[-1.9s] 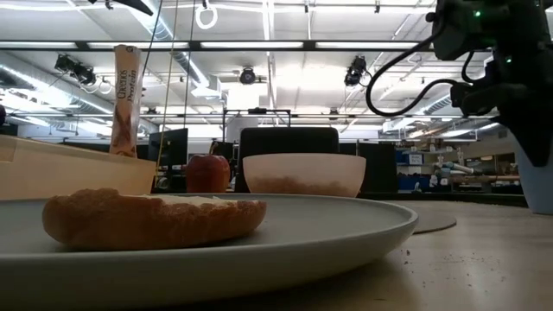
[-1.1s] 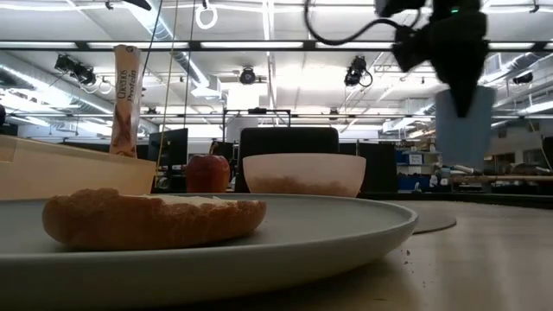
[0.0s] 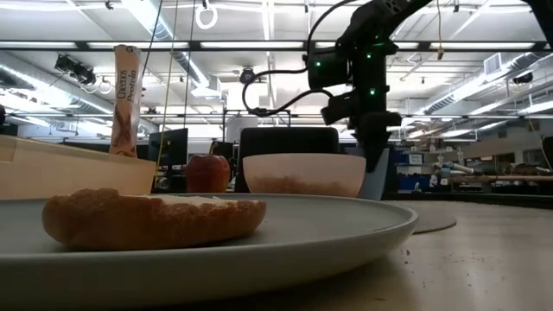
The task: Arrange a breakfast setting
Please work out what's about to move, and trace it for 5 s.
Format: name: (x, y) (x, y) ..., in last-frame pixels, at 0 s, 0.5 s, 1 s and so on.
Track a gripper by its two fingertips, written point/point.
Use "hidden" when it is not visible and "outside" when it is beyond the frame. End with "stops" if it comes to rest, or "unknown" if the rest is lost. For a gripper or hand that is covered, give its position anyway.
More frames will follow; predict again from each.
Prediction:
grey plate: (183, 246) (183, 246) (183, 246) (183, 246) (183, 246) (183, 246) (183, 246) (183, 246) (158, 239) (161, 229) (170, 217)
bagel half: (153, 220) (153, 220) (153, 220) (153, 220) (153, 220) (153, 220) (153, 220) (153, 220) (126, 217) (147, 209) (179, 201)
translucent bowl of cereal: (304, 180) (304, 180) (304, 180) (304, 180) (304, 180) (304, 180) (304, 180) (304, 180) (304, 180) (309, 180) (316, 181)
robot's left gripper: (145, 1)/outside outside outside outside outside outside outside outside outside outside outside
robot's right gripper: (370, 171)/(370, 171) (367, 172)/(366, 172) (361, 161)/(360, 160) (358, 130)/(359, 131) (374, 72)/(378, 78) outside/(499, 13) (455, 85)/(430, 96) (514, 231)/(479, 233) (360, 202)/(373, 212) (274, 207)/(329, 246) (259, 162)/(302, 191)

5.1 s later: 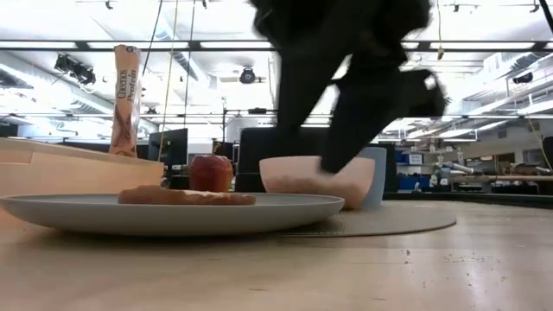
robot's right gripper: (288, 142)/(328, 175) (434, 79)/(445, 88) (394, 91)/(390, 93) outside outside outside stops

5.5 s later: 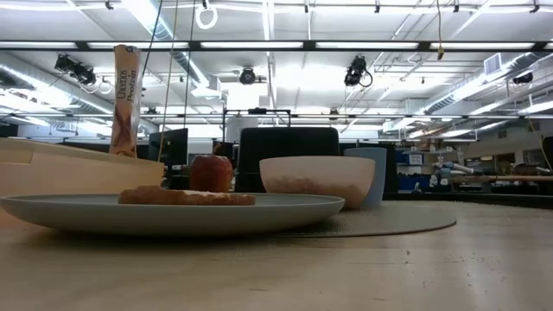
metal spoon: hidden hidden hidden hidden hidden hidden hidden hidden hidden (309, 13) (288, 19)

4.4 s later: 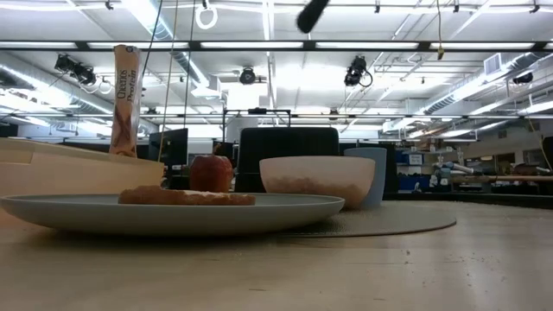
metal spoon: (314, 12) (288, 16) (289, 28) (263, 20) hidden hidden hidden hidden hidden hidden hidden

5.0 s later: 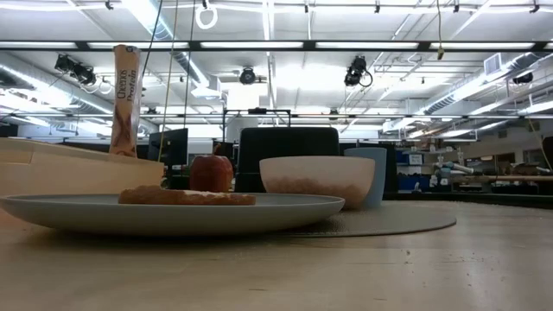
metal spoon: hidden (445, 101) (434, 165) (415, 181) (410, 190) (409, 194) (408, 201) (407, 205) (405, 206) (403, 206) (401, 206)
robot's right gripper: outside (487, 72)/(488, 73) (457, 153)/(458, 154) (430, 171)/(431, 172) (410, 188)/(413, 191) (410, 192)/(422, 200) (426, 205)/(440, 213) (423, 204)/(445, 217) (407, 169)/(426, 182) (405, 211)/(424, 215) (394, 204)/(409, 207)

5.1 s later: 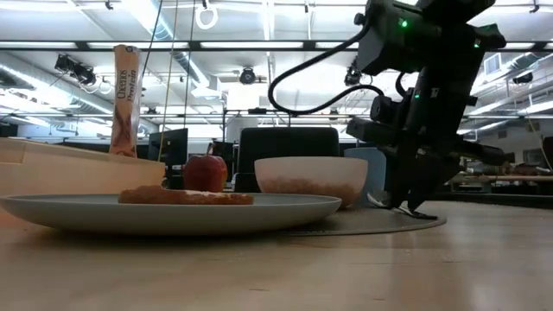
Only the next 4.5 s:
robot's right gripper: (394, 206)/(408, 208) (401, 211)/(410, 212) (401, 211)/(412, 212) (404, 134)/(413, 139) outside outside outside outside outside outside

